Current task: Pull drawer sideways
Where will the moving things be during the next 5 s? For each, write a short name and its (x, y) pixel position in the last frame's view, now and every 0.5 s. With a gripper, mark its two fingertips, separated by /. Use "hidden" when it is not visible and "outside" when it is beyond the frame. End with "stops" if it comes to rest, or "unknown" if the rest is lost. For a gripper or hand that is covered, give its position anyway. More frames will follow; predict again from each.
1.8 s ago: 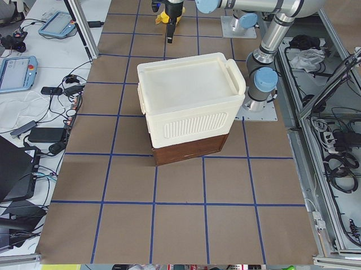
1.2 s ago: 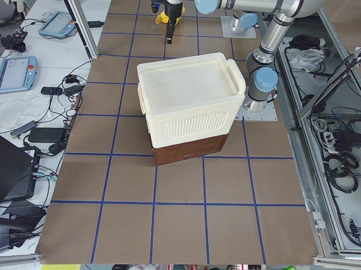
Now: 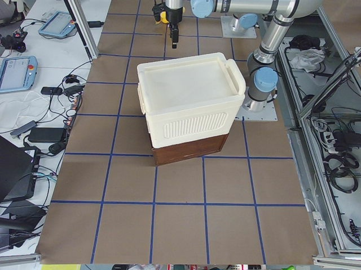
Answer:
black robot gripper: (174, 48)/(175, 42) (175, 59)/(178, 54) (176, 69)/(180, 66) (174, 76)/(179, 74) (172, 83)/(177, 81) (170, 88)/(177, 87) (171, 89)/(177, 89) (171, 91)/(177, 91) stops

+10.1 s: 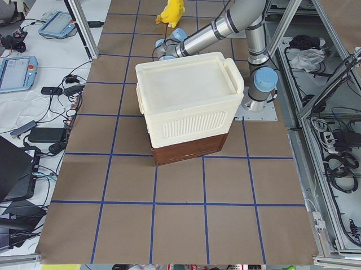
black robot gripper: (171, 91)/(173, 91) (170, 88)/(172, 88) (169, 86)/(171, 85) (168, 83)/(170, 82) (167, 81)/(170, 81) (167, 80)/(169, 80) (166, 79)/(169, 79) (165, 79)/(170, 78) (164, 78)/(170, 77) (164, 76)/(170, 75) (163, 70)/(169, 69)

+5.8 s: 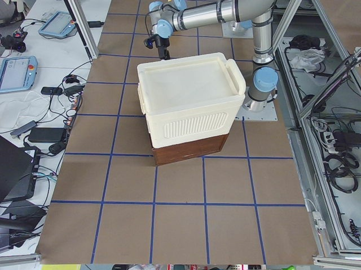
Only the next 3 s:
black robot gripper: (162, 61)/(168, 60) (167, 47)/(171, 43) (166, 42)/(168, 37) (166, 38)/(166, 33) stops

